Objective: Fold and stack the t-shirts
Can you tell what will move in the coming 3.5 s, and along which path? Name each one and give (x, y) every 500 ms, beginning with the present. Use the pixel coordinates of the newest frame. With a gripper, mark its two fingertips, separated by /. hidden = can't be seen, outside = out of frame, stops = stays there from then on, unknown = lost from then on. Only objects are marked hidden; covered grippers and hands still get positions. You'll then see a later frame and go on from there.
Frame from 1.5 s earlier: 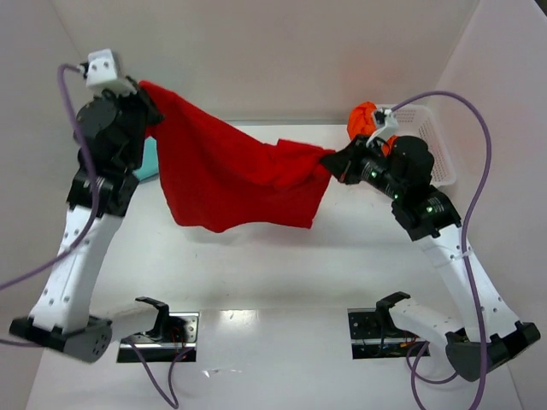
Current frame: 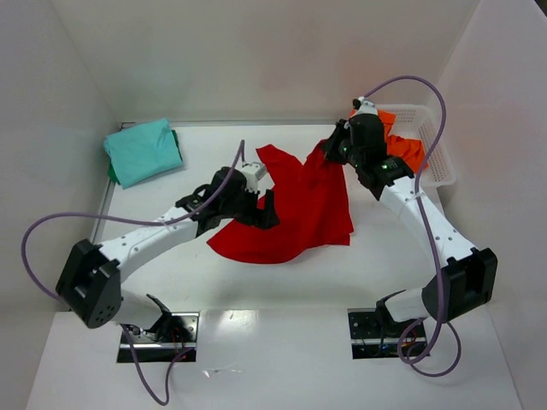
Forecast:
red t-shirt: (292, 209) (292, 207) (293, 205) (285, 201) (271, 199) (265, 198) stops
left gripper: (270, 191)/(275, 224) (268, 218)/(265, 230) (264, 228)/(258, 230) (242, 207)/(236, 209) (223, 180)/(212, 184) (236, 182)/(224, 192) (266, 202)/(256, 221) (296, 221)/(289, 250)
right gripper: (323, 149)/(327, 155) (328, 142)/(331, 150) (331, 139)/(334, 147) (331, 146)/(334, 153) (326, 172)/(331, 179) (328, 184)/(336, 191) (335, 181)/(347, 189) (342, 178)/(358, 188)

